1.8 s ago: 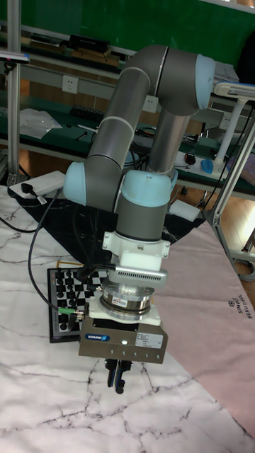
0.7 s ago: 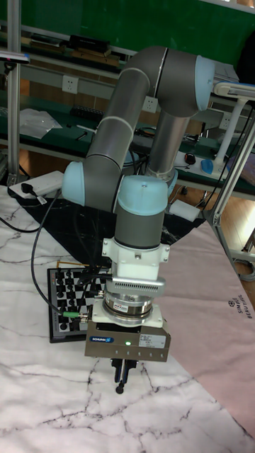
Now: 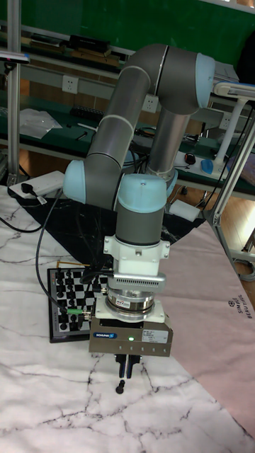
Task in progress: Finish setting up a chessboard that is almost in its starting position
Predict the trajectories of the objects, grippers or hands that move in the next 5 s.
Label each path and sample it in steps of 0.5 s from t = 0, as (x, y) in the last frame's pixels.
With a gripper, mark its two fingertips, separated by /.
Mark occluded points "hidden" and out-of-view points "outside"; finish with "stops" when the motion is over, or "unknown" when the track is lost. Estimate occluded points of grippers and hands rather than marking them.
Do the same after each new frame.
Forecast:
robot gripper: (122, 377)/(129, 378) (119, 377)/(129, 377) (116, 376)/(130, 377) (118, 376)/(132, 377) (120, 376)/(135, 377) (116, 378)/(130, 378) (114, 382)/(129, 382) (115, 387)/(130, 387) (116, 387)/(130, 388) (115, 382)/(129, 382) (114, 375)/(128, 375)

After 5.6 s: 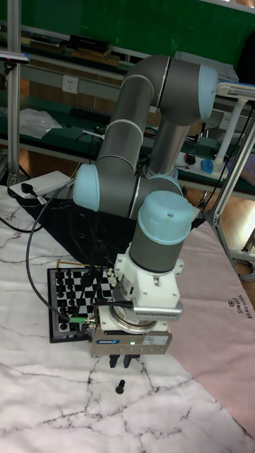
black chess piece: (120, 387) (120, 387) (120, 387) (120, 387) (120, 387) (120, 387) (120, 387) (120, 387) (120, 387) (120, 387) (115, 375)
robot gripper: (112, 367)/(126, 367) (113, 370)/(126, 370) (113, 373)/(127, 373) (114, 378)/(128, 378) (114, 382)/(128, 382) (114, 384)/(128, 384) (114, 387)/(127, 387) (114, 388)/(127, 388) (115, 389)/(126, 389) (116, 390)/(125, 390) (111, 377)/(120, 377)

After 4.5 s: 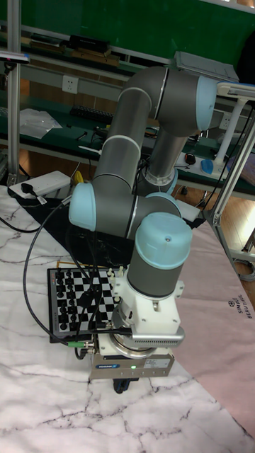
black chess piece: (120, 387) (115, 375) (109, 363) (105, 353) (87, 327) (75, 310) (74, 308) (71, 305) (68, 302) (61, 299) (54, 297)
robot gripper: (116, 390)/(125, 390) (111, 377)/(120, 377) (106, 365)/(114, 365) (101, 355)/(110, 355) (83, 328)/(91, 328) (71, 312)/(80, 311) (70, 309)/(78, 309) (67, 307)/(75, 306) (64, 304)/(72, 304) (58, 301)/(65, 301) (51, 299)/(58, 299)

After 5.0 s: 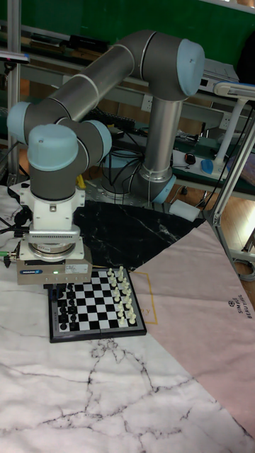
black chess piece: (54, 297) (54, 295) (53, 294) (56, 295) (58, 296) (59, 297) (60, 297) (61, 298) stops
robot gripper: (51, 299)/(58, 299) (50, 298)/(57, 298) (50, 297)/(57, 297) (53, 297)/(60, 297) (55, 298)/(62, 298) (56, 299)/(63, 299) (57, 299)/(64, 299) (57, 300)/(65, 300) stops

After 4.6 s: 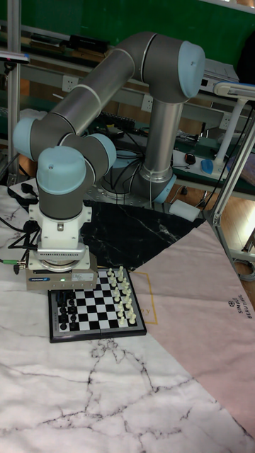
robot gripper: (58, 302)/(65, 301) (58, 302)/(65, 302) (58, 302)/(65, 302) (58, 302)/(65, 302) (58, 303)/(66, 303) (56, 304)/(68, 303) (55, 304)/(68, 303) (55, 302)/(68, 301) (55, 300)/(68, 300) (56, 298)/(69, 298) (56, 296)/(69, 295)

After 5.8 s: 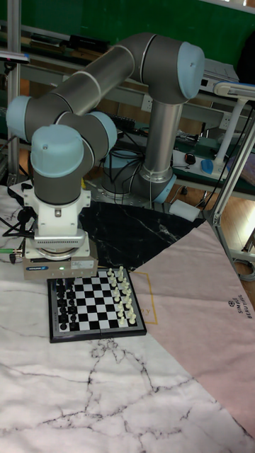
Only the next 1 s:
robot gripper: (55, 290)/(68, 289) (49, 295)/(59, 295) (43, 301)/(51, 301)

